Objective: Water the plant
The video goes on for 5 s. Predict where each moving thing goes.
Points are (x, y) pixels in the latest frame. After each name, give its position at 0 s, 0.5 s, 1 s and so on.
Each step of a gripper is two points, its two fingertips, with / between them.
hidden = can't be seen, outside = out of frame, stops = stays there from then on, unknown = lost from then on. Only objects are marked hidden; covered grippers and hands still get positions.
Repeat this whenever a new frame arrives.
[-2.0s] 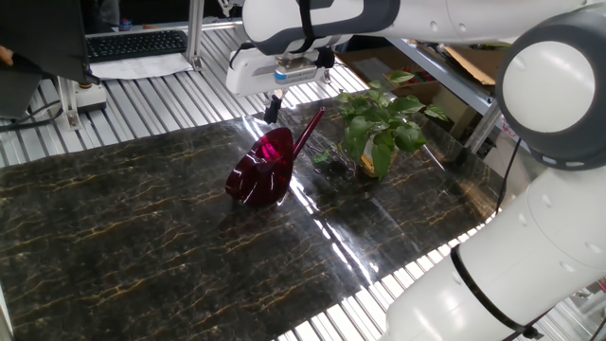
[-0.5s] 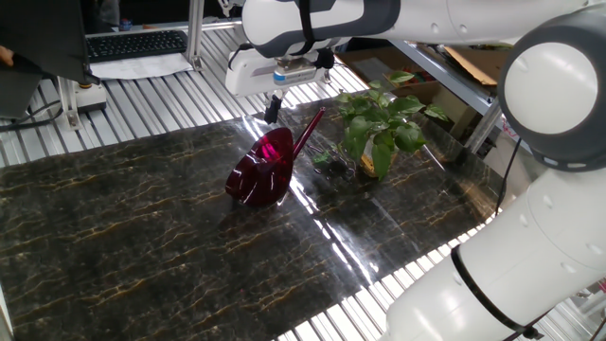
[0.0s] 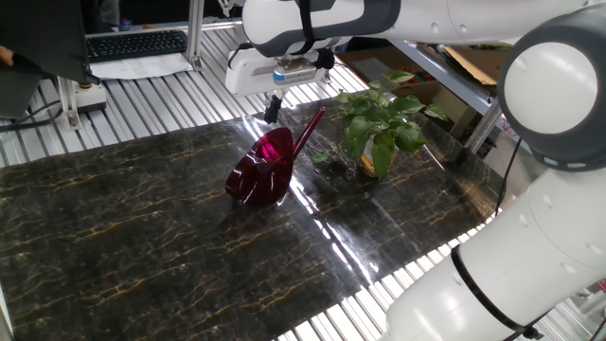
gripper: (270, 123)/(270, 123) (270, 122)/(270, 122) (270, 123)/(270, 123) (270, 130)/(270, 130) (271, 134)/(271, 134) (270, 136)/(270, 136) (270, 136)/(270, 136) (269, 137)/(269, 137) (270, 141)/(270, 141) (273, 147)/(273, 147) (274, 147)/(274, 147)

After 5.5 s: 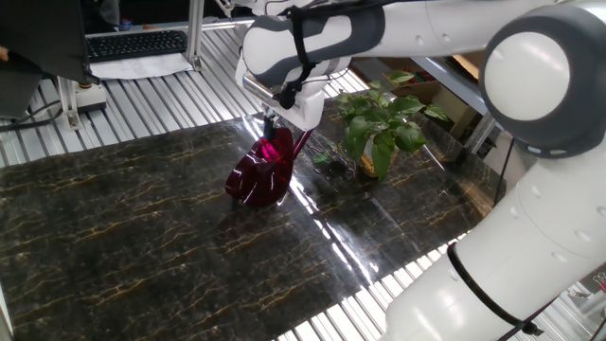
gripper: (269, 140)/(269, 140) (265, 139)/(265, 139) (265, 140)/(265, 140) (264, 140)/(264, 140) (258, 132)/(258, 132) (255, 135)/(255, 135) (255, 136)/(255, 136) (256, 136)/(256, 136) (256, 136)/(256, 136) (256, 136)/(256, 136) (269, 147)/(244, 126)

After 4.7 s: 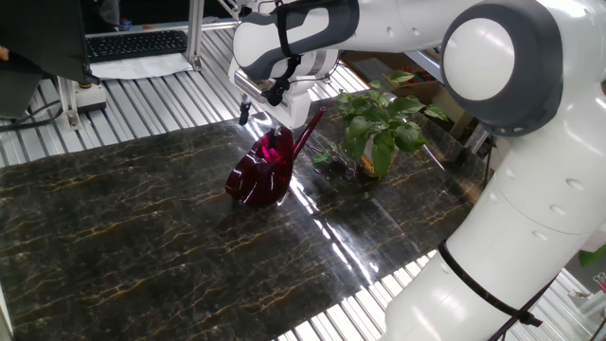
gripper: (256, 136)/(256, 136) (269, 147)/(244, 126) (271, 148)/(244, 128) (283, 153)/(255, 134) (288, 161)/(261, 141) (293, 167)/(266, 147) (290, 168)/(264, 148) (289, 173)/(263, 152) stops

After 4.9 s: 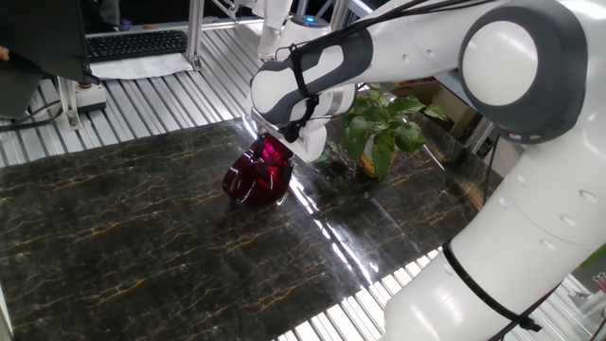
gripper: (285, 176)/(261, 155) (289, 173)/(264, 153) (289, 174)/(264, 153) (288, 175)/(263, 155) (284, 179)/(259, 158) (288, 181)/(263, 161) (290, 187)/(265, 166) stops

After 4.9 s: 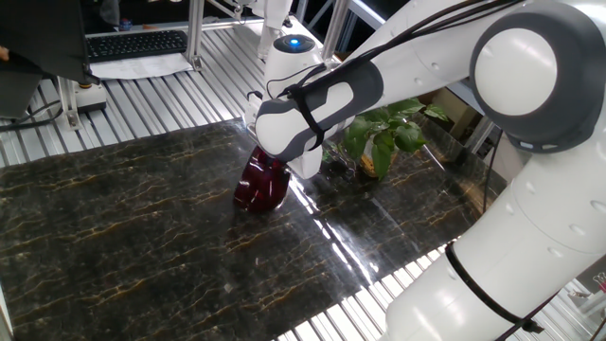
dark red translucent watering can: (267, 173) (268, 174) (269, 175) (265, 167) (261, 162) (265, 161) (270, 159) (273, 156) (277, 150) (283, 146) (288, 144)
gripper: (288, 187)/(265, 165) (288, 187)/(265, 165) (278, 177)/(274, 174) (277, 172)/(274, 169) (278, 164)/(274, 160) (283, 162)/(279, 159) (285, 158)/(282, 156) (288, 150)/(286, 147) (289, 147)/(287, 143) (296, 141)/(294, 138) (300, 142)/(298, 139)

